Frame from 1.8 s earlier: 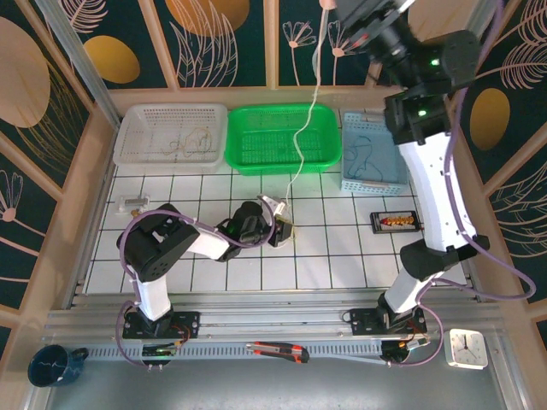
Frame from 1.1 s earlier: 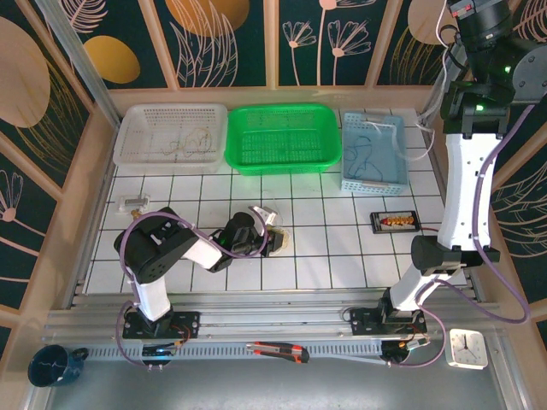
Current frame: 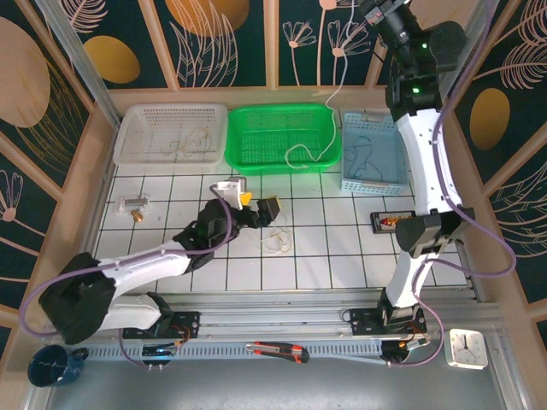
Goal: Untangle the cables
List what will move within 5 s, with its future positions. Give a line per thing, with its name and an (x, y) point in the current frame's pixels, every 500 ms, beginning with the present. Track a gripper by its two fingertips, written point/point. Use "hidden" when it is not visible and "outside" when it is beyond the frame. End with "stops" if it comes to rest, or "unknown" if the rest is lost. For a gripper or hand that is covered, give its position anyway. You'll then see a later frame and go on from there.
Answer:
white cable: (327, 111) (331, 82) (286, 121) (279, 139) (279, 143) stops
white cable: (276, 232) (276, 232) (276, 232) (276, 232) (276, 232) (276, 232) (276, 232) (276, 232) (276, 232) (275, 218) (273, 214)
robot's left gripper: (252, 194)/(276, 198) (228, 200)/(254, 199) (226, 200)/(253, 198) (226, 200)/(252, 197) (230, 199)/(255, 197) (230, 196)/(255, 193) (219, 198)/(242, 189) (219, 199)/(241, 190) (218, 199)/(240, 190) (219, 200)/(242, 194) (239, 193)/(260, 197)
robot's right gripper: outside outside (281, 55)/(281, 55) (279, 110)/(281, 111) (286, 93)/(300, 95) (280, 146)/(295, 146) (263, 198)/(279, 193) (264, 198)/(280, 192) (270, 192)/(270, 192) (267, 154)/(267, 154) (263, 146)/(263, 146)

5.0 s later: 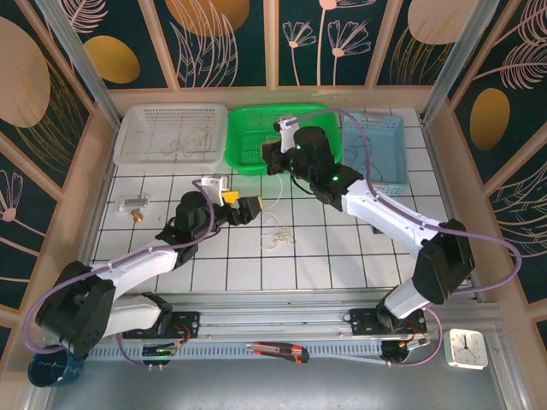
white cable: (273, 214) (271, 188) (269, 167) (279, 145) (299, 128) (288, 137) (278, 146) (273, 149) (273, 142) (273, 142) (283, 120)
white cable: (276, 237) (269, 215) (266, 211) (279, 204) (304, 209) (295, 214) (285, 219) (281, 229) (288, 231) (292, 215) (292, 215)
short yellow cable: (283, 238) (273, 212) (273, 204) (279, 206) (304, 214) (293, 221) (281, 228) (277, 241) (280, 230) (283, 220) (283, 220)
robot's left gripper: (238, 194)/(259, 198) (260, 188)/(280, 197) (265, 190)/(280, 196) (267, 202)/(274, 204) (262, 212)/(271, 215) (253, 205)/(269, 213) (259, 192)/(277, 202) (271, 192)/(288, 202) (246, 189)/(271, 194) (229, 196)/(255, 200) (224, 198)/(250, 200)
robot's right gripper: (263, 146)/(263, 146) (261, 122)/(261, 122) (260, 100)/(260, 100) (279, 62)/(279, 62) (295, 23)/(295, 23) (283, 56)/(283, 56) (268, 66)/(268, 66) (257, 73)/(257, 73) (257, 73)/(257, 73) (263, 70)/(263, 70) (287, 43)/(287, 43)

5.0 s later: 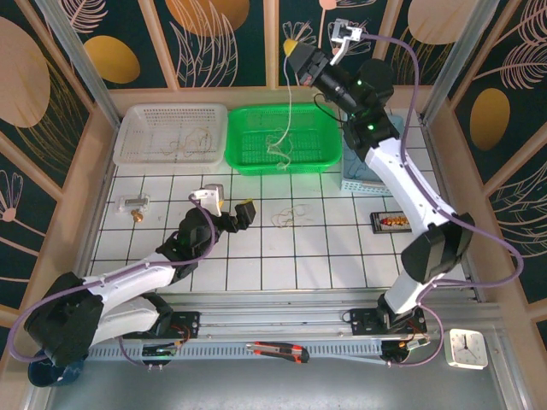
white cable: (283, 120) (287, 132) (284, 141) stops
white cable: (292, 215) (292, 215) (292, 215) (292, 215) (292, 215) (292, 215) (293, 212) (292, 197) (286, 192) (278, 195) (273, 160)
short yellow cable: (283, 220) (283, 220) (283, 220) (283, 220) (283, 220) (283, 220) (285, 214) (287, 194) (283, 183) (276, 182) (274, 169)
robot's left gripper: (224, 198)/(250, 200) (222, 197)/(248, 197) (226, 196)/(251, 197) (232, 194)/(257, 195) (235, 192)/(260, 193) (235, 194)/(258, 192) (238, 195)/(261, 195) (247, 199)/(268, 200) (255, 190)/(271, 192) (257, 186)/(271, 188) (264, 195)/(266, 195)
robot's right gripper: (286, 44)/(286, 44) (289, 59)/(289, 59) (282, 94)/(295, 97) (285, 106)/(299, 107) (285, 177)/(300, 177) (295, 209)/(312, 209) (304, 205)/(304, 205) (301, 173)/(301, 173) (293, 171)/(293, 171) (287, 174)/(287, 174) (282, 147)/(282, 147)

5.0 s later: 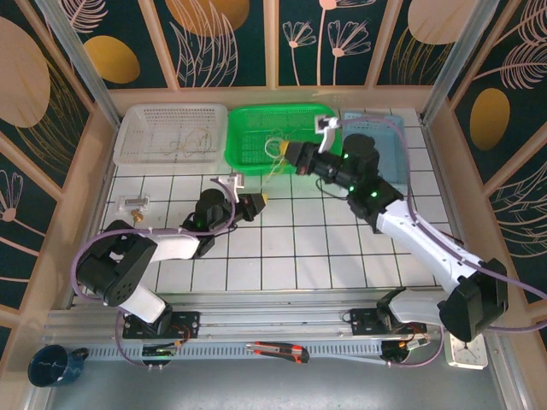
white cable: (273, 160) (274, 149) (275, 148) (276, 152) (276, 155) (282, 149) (332, 56) (292, 122) (291, 136) (297, 147) (297, 147)
short yellow cable: (274, 169) (287, 145) (289, 143) (282, 156) (276, 169) (279, 168) (257, 226) (251, 231) stops
robot's left gripper: (264, 195)/(266, 195) (256, 203)/(256, 203) (253, 157)/(253, 157) (268, 152)/(268, 152) (277, 135)/(277, 135) (281, 117)/(281, 117) (277, 29)/(277, 29) (289, 68)/(289, 68) (273, 100)/(286, 101) (236, 140)/(263, 142) (232, 210)/(253, 212)
robot's right gripper: (282, 146)/(282, 146) (305, 109)/(305, 109) (304, 175)/(316, 180) (287, 183)/(301, 179) (266, 174)/(280, 165) (266, 173)/(270, 171) (285, 207)/(288, 207) (291, 204)/(295, 203) (292, 201)/(300, 200) (291, 196)/(303, 194) (293, 195)/(306, 194)

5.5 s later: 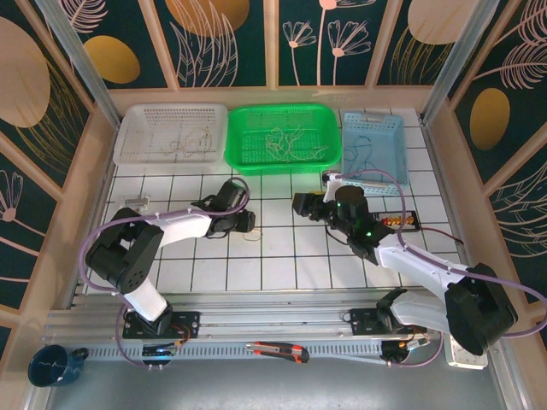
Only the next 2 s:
short yellow cable: (251, 231) (238, 180) (188, 132) (185, 141) (185, 143)
robot's left gripper: (240, 220)/(250, 221) (245, 210)/(245, 210) (184, 101)/(184, 101) (159, 122)/(186, 113) (149, 190)/(178, 183)
robot's right gripper: (295, 195)/(309, 194) (298, 193)/(312, 192) (315, 185)/(330, 186) (353, 175)/(380, 185) (379, 188)/(408, 199)

